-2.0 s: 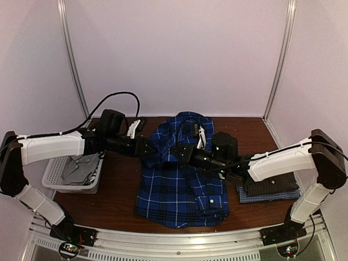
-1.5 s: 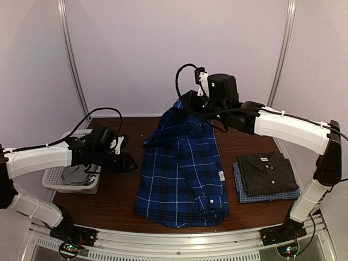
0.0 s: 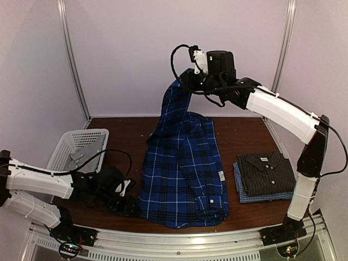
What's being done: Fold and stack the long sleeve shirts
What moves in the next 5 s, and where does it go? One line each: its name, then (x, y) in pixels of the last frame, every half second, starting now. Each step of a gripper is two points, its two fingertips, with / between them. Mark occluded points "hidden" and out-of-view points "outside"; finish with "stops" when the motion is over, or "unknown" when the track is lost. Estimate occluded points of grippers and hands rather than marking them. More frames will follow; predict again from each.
blue plaid long sleeve shirt: (181, 164) (181, 163) (183, 163) (192, 161) (193, 164) (191, 170) (190, 174) stops
left gripper: (140, 214)/(141, 211) (139, 210)/(141, 207) (145, 208)/(147, 206) (175, 213)/(177, 211) (183, 216)/(185, 213) (186, 214)/(190, 211) (179, 186)/(183, 182) (163, 177)/(167, 174) (161, 185)/(164, 181) (158, 193)/(161, 189) (156, 198)/(159, 194)
right gripper: (181, 80)/(179, 77) (192, 78)/(191, 75) (205, 74)/(204, 71) (221, 63)/(220, 60) (220, 76)/(219, 73) (213, 98)/(212, 95) (203, 131)/(202, 128) (185, 173)/(183, 171) (186, 183)/(184, 180) (187, 193)/(185, 190) (187, 199)/(185, 196)

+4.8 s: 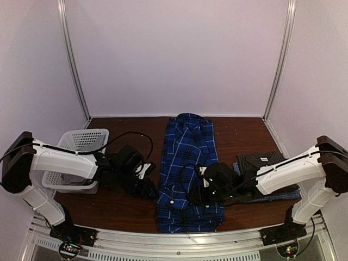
blue plaid long sleeve shirt: (190, 175) (190, 175) (190, 175) (190, 175) (190, 175) (190, 175) (190, 175) (190, 175) (187, 178) (175, 190) (173, 191)
left gripper: (156, 198)/(159, 195) (159, 197)/(162, 193) (161, 200)/(164, 196) (163, 201)/(166, 197) (164, 206)/(167, 203) (165, 172)/(167, 169) (170, 153)/(173, 149) (179, 145)/(182, 142) (177, 158)/(179, 155) (165, 164)/(167, 161) (168, 136)/(171, 133)
right gripper: (187, 200)/(185, 196) (187, 200)/(185, 196) (190, 198)/(188, 195) (193, 197)/(192, 193) (200, 185)/(199, 181) (209, 143)/(207, 139) (203, 139)/(201, 135) (195, 153)/(193, 149) (193, 164)/(191, 162) (186, 173)/(184, 170) (181, 140)/(180, 136)

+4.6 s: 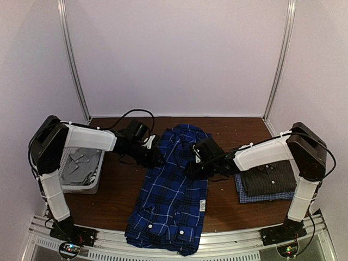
left gripper: (163, 165)/(166, 162) (169, 131)/(171, 128) (173, 140)/(176, 137) (168, 137)/(170, 133) (165, 136)/(167, 133) (166, 123)/(168, 120) (178, 133)/(181, 129) (181, 140)/(183, 137) (174, 128)/(177, 125) (165, 158)/(167, 155) (167, 175)/(169, 173)
right gripper: (185, 174)/(183, 171) (181, 135)/(179, 131) (178, 143)/(176, 140) (181, 143)/(179, 140) (177, 136)/(175, 132) (189, 134)/(188, 131) (192, 135)/(190, 132) (194, 134)/(192, 131) (194, 125)/(192, 122) (173, 158)/(171, 155) (174, 160)/(173, 157)

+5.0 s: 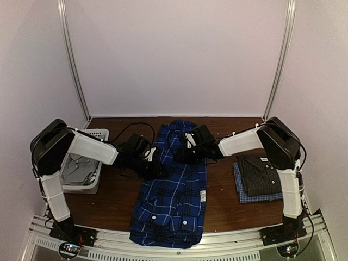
blue plaid long sleeve shirt: (173, 186) (183, 174) (183, 173) (183, 173) (183, 173) (183, 173) (183, 173) (182, 171) (180, 166) stops
left gripper: (167, 177)/(169, 174) (170, 159)/(172, 157) (154, 167)/(157, 164) (151, 188)/(154, 184) (154, 198)/(157, 194) (161, 199)/(163, 196) (165, 201)/(167, 198) (164, 199)/(166, 196) (159, 193)/(161, 191) (154, 197)/(157, 194) (151, 207)/(155, 203)
right gripper: (175, 160)/(173, 157) (179, 144)/(178, 142) (184, 151)/(182, 147) (181, 178)/(179, 174) (180, 194)/(177, 190) (179, 198)/(177, 194) (179, 198)/(178, 195) (184, 197)/(182, 194) (192, 200)/(190, 197) (193, 208)/(191, 204) (192, 209)/(190, 205)

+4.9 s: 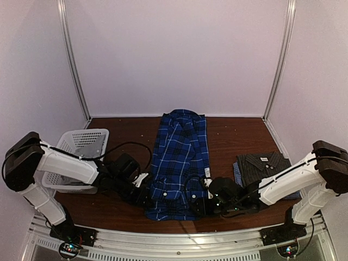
blue plaid long sleeve shirt: (179, 167) (179, 167) (179, 167) (179, 167) (180, 167) (180, 169) (177, 175) (175, 173) (176, 158) (177, 154) (177, 154)
left gripper: (152, 208)/(155, 204) (149, 199)/(152, 195) (144, 189)/(147, 185) (146, 194)/(149, 190) (152, 197)/(155, 193) (152, 200)/(154, 197) (148, 208)/(150, 206) (149, 201)/(151, 199) (150, 169)/(152, 167) (150, 165)/(151, 163) (149, 160)/(151, 156)
right gripper: (191, 209)/(190, 206) (196, 203)/(195, 199) (208, 199)/(206, 195) (206, 201)/(204, 198) (204, 202)/(202, 198) (205, 203)/(203, 200) (202, 208)/(201, 206) (196, 196)/(195, 194) (199, 168)/(198, 165) (199, 163)/(198, 161) (198, 158)/(197, 155)

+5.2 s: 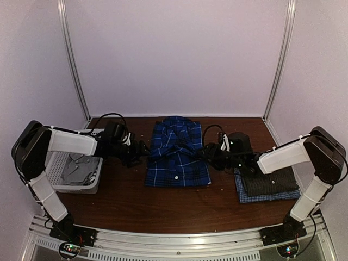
left gripper: (148, 155)/(151, 151) (147, 154)/(149, 150) (150, 157)/(153, 154) (156, 164)/(158, 161) (153, 166)/(155, 163) stops
right gripper: (198, 154)/(196, 151) (191, 156)/(189, 153) (182, 160)/(180, 156) (175, 164)/(173, 160) (172, 165)/(170, 161) (167, 160)/(165, 157) (164, 157)/(163, 153) (163, 148)/(161, 145) (164, 150)/(162, 147) (166, 159)/(165, 156) (165, 160)/(164, 157)

